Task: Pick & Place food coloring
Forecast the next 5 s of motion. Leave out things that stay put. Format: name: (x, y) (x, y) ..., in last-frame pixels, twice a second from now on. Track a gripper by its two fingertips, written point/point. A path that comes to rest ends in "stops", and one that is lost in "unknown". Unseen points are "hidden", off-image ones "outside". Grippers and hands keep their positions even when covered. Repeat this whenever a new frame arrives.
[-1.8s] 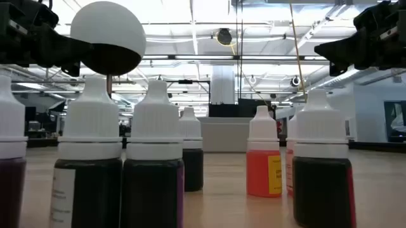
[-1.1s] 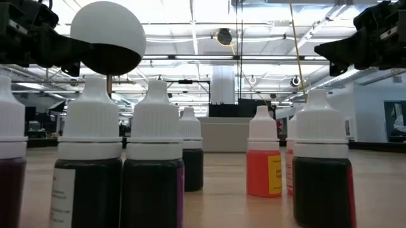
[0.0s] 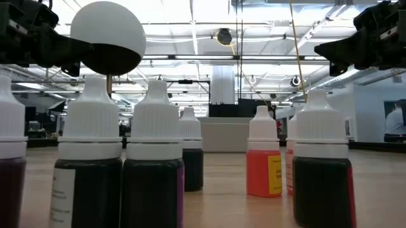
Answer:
robot's right gripper: (317, 67)/(317, 67) (317, 67)/(317, 67) (317, 67)/(317, 67) (317, 67)/(317, 67) (317, 65)/(317, 65) (313, 40)/(313, 40) (308, 23)/(308, 23) outside outside outside outside

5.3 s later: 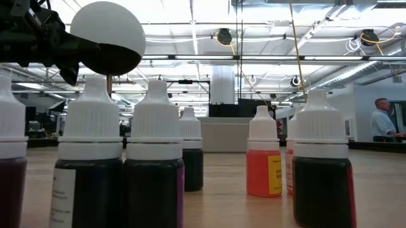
blue food coloring bottle: hidden hidden hidden hidden hidden hidden hidden hidden (332, 62) (305, 62) (261, 62)
robot's right gripper: outside outside outside outside outside outside outside outside (368, 42)/(360, 46) (305, 55)/(302, 57) (257, 75)/(257, 76)

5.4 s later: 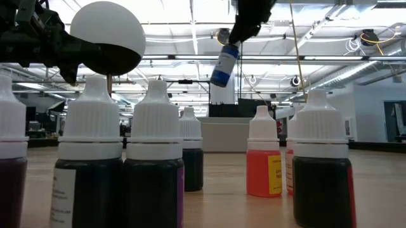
blue food coloring bottle: (226, 61) (214, 78) (203, 95) (192, 111) (187, 117) (184, 120) (187, 120) stops
robot's right gripper: (231, 49)/(231, 53) (207, 68)/(208, 70) (199, 86)/(199, 87) (194, 101)/(194, 102) (191, 121)/(190, 120) (183, 120)/(183, 119) (183, 90)/(184, 89) (219, 71)/(218, 72) (228, 105)/(227, 102) (222, 112)/(222, 110) (227, 123)/(227, 121)

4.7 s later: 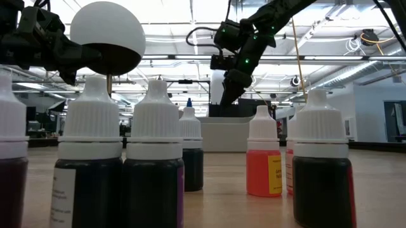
robot's right gripper: (222, 114)/(223, 113) (228, 124)/(227, 122) (234, 131)/(234, 130) (239, 133)/(239, 133) (247, 135)/(247, 135) (247, 135)/(247, 135) (246, 136)/(243, 135) (233, 106)/(230, 105) (283, 12)/(273, 20) outside outside

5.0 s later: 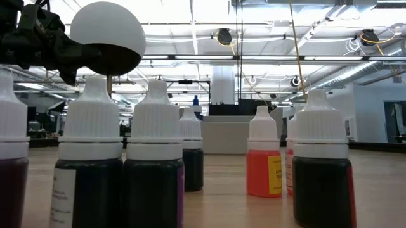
purple food coloring bottle: hidden hidden hidden hidden hidden hidden (325, 59) (265, 55) (231, 61) (209, 79) (202, 93)
robot's right gripper: outside outside outside outside outside outside/(397, 64) (324, 38)/(309, 44) (269, 40)/(262, 44) (236, 47)/(232, 50) (208, 68)/(206, 69) (200, 91)/(199, 91)

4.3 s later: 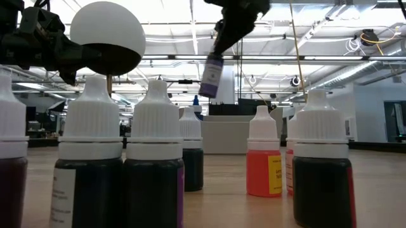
purple food coloring bottle: (212, 73) (205, 87) (198, 101) (192, 113) (189, 117) stops
robot's left gripper: (103, 57)/(102, 55) (103, 57)/(102, 55) (103, 57)/(102, 55) (103, 57)/(102, 55) (103, 57)/(102, 55) (103, 57)/(102, 55) (102, 57)/(101, 55) (109, 83)/(108, 81) (122, 101)/(122, 100) (156, 115)/(156, 115) (169, 123)/(169, 123)
robot's right gripper: (215, 59)/(213, 61) (200, 87)/(199, 88) (198, 93)/(196, 94) (194, 106)/(193, 106) (190, 117)/(188, 115) (185, 116)/(183, 113) (186, 107)/(185, 104) (191, 51)/(190, 51) (221, 60)/(221, 60) (239, 116)/(239, 115) (256, 139)/(256, 139)

